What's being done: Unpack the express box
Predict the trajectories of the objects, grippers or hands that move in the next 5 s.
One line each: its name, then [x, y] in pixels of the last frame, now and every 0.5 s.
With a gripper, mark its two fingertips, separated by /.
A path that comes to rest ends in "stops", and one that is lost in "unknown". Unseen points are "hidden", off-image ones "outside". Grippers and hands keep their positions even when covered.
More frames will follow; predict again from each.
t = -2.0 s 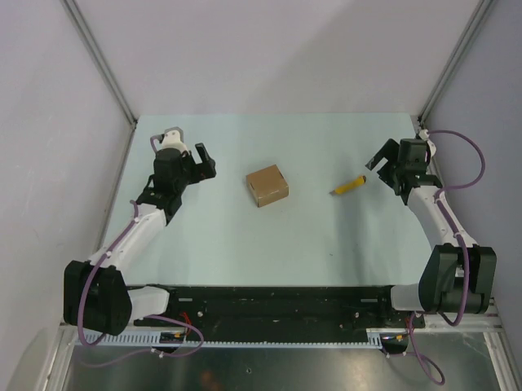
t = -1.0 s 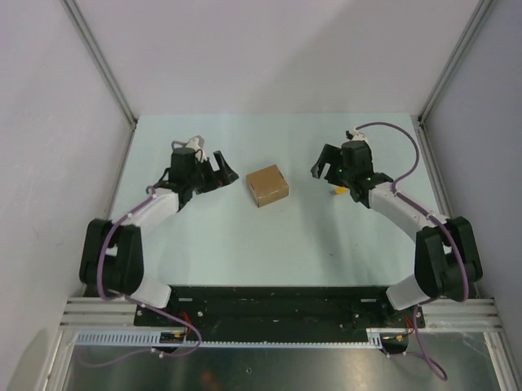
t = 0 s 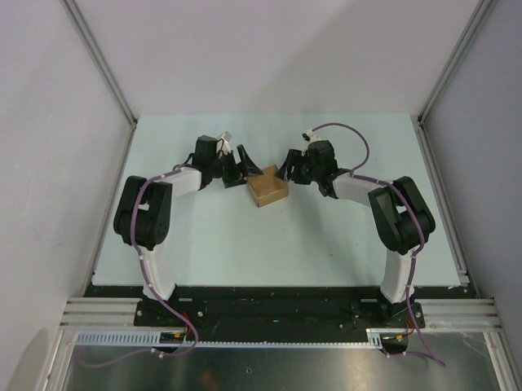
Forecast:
brown cardboard box: [268, 186] [269, 188] [267, 192] [267, 192] [267, 196] [265, 211] [263, 222] [267, 237] [268, 245] [268, 245] [265, 242]
robot's left gripper: [247, 181]/[262, 173] [248, 180]/[263, 172] [243, 174]/[259, 167] [247, 161]/[258, 156] [262, 174]/[271, 170] [255, 196]/[263, 192] [244, 211]/[253, 207] [245, 231]/[254, 227] [243, 237]/[251, 233] [236, 233]/[246, 229] [235, 233]/[244, 229]
robot's right gripper: [277, 174]/[289, 176] [277, 191]/[287, 193] [275, 202]/[287, 201] [265, 222]/[265, 221] [283, 209]/[284, 209] [292, 200]/[293, 200] [295, 217]/[297, 217] [290, 232]/[294, 232] [284, 221]/[291, 220] [302, 250]/[307, 249] [287, 245]/[292, 244]

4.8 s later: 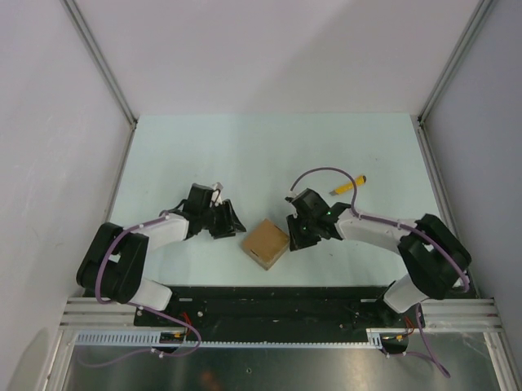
brown cardboard box: [266, 244] [262, 236] [260, 232] stops
yellow utility knife: [349, 186] [349, 186] hidden [349, 186] [349, 186] [349, 186] [347, 185] [315, 151] [300, 125] [306, 112] [312, 115]
robot's left gripper: [235, 233]/[245, 229] [234, 234]/[244, 230] [227, 231]/[238, 228] [201, 196]/[226, 189] [199, 178]/[224, 172] [202, 174]/[227, 169] [203, 173]/[228, 168] [224, 162]/[245, 160] [262, 143]/[274, 150] [285, 134]/[286, 147] [310, 136]/[303, 153]
robot's right gripper: [291, 248]/[295, 247] [280, 219]/[285, 218] [277, 206]/[283, 205] [328, 181]/[349, 192] [342, 177]/[357, 189] [348, 181]/[358, 190] [353, 184]/[353, 184] [316, 150]/[317, 151] [299, 119]/[300, 119] [306, 106]/[306, 106] [313, 110]/[313, 108]

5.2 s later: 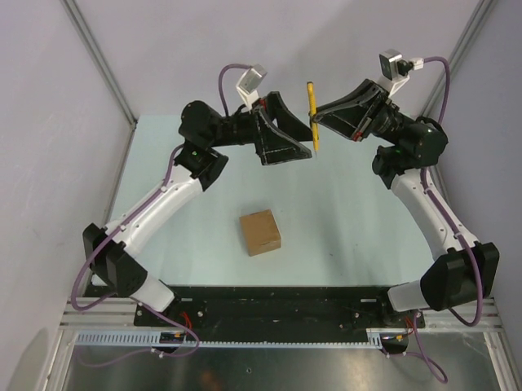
yellow utility knife: [313, 118] [308, 125] [304, 123] [301, 125] [287, 132] [285, 139] [285, 142] [289, 138] [311, 116] [309, 105] [304, 106]
robot's left gripper: [318, 136]/[312, 151] [320, 134]/[316, 147] [319, 148]/[318, 152] [315, 146]/[314, 151] [291, 148]/[295, 152] [282, 157]/[287, 161] [281, 159]/[286, 163] [275, 154]/[291, 170] [266, 133]/[280, 145] [277, 122]/[284, 134] [284, 119]/[285, 123]
robot's right gripper: [313, 113]/[312, 111] [308, 120]/[307, 118] [304, 119]/[304, 117] [308, 120]/[310, 109] [311, 121]/[325, 118] [281, 144]/[296, 138] [279, 145]/[285, 142] [283, 139]/[284, 139] [304, 115]/[304, 115] [301, 102]/[301, 101] [292, 104]/[292, 104]

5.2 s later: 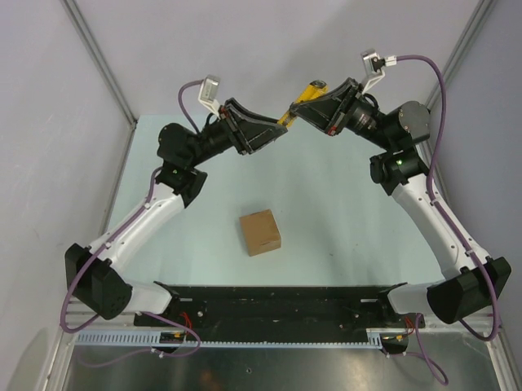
yellow utility knife: [301, 106] [297, 117] [295, 132] [297, 145] [296, 147] [296, 148] [297, 149] [296, 149] [295, 148] [294, 154] [297, 176]
robot's left gripper: [285, 123]/[286, 127] [284, 128]/[284, 128] [277, 152]/[277, 152] [281, 159]/[281, 159] [279, 161]/[279, 161] [282, 164]/[282, 164] [282, 164]/[282, 164] [281, 163]/[281, 163] [281, 163]/[281, 163] [264, 154]/[269, 160] [220, 200]/[235, 190]
robot's right gripper: [292, 105]/[292, 104] [292, 112]/[296, 106] [304, 141]/[305, 129] [298, 151]/[299, 145] [294, 153]/[299, 150] [283, 156]/[289, 153] [283, 151]/[287, 149] [282, 152]/[286, 150] [284, 152]/[285, 151] [285, 153]/[285, 153] [292, 181]/[293, 180]

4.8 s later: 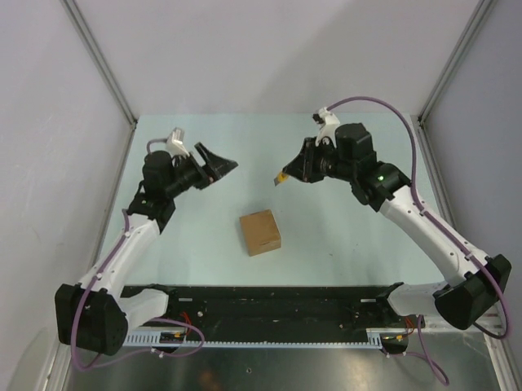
brown cardboard box: [260, 232] [260, 232] [260, 232] [260, 227] [259, 218] [260, 218] [263, 218] stops
yellow utility knife: [294, 168] [303, 193] [303, 194] [303, 196] [304, 193] [304, 190] [300, 192] [296, 189] [292, 190] hidden hidden
robot's left gripper: [222, 171]/[236, 163] [233, 231]/[254, 233] [238, 248]/[260, 255] [238, 240]/[257, 245] [233, 229]/[255, 231] [227, 222]/[250, 218] [247, 222]/[264, 212] [245, 220]/[261, 210] [246, 180]/[266, 176] [256, 194]/[272, 197] [256, 197]/[269, 200]
robot's right gripper: [287, 169]/[288, 168] [295, 197]/[297, 196] [295, 197]/[297, 197] [296, 203]/[298, 203] [295, 194]/[297, 194] [296, 194]/[298, 194] [293, 195]/[295, 196] [289, 191]/[291, 191] [283, 189]/[285, 189] stops

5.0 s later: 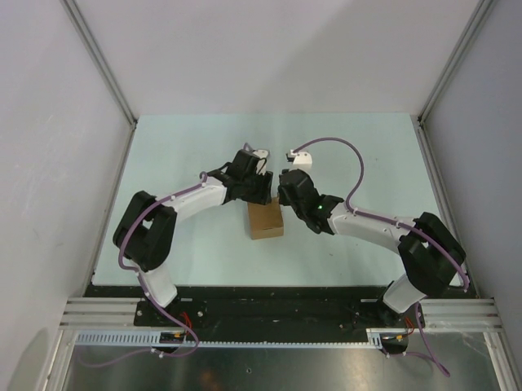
robot's right gripper: [282, 188]/[284, 188] [284, 190]/[286, 190] [284, 189]/[286, 189] [284, 189]/[286, 189] [283, 189]/[285, 189] [283, 189]/[285, 189] [282, 192]/[284, 192] [282, 195]/[284, 195] [284, 201]/[286, 201] [288, 209]/[290, 209] [290, 215]/[292, 214]

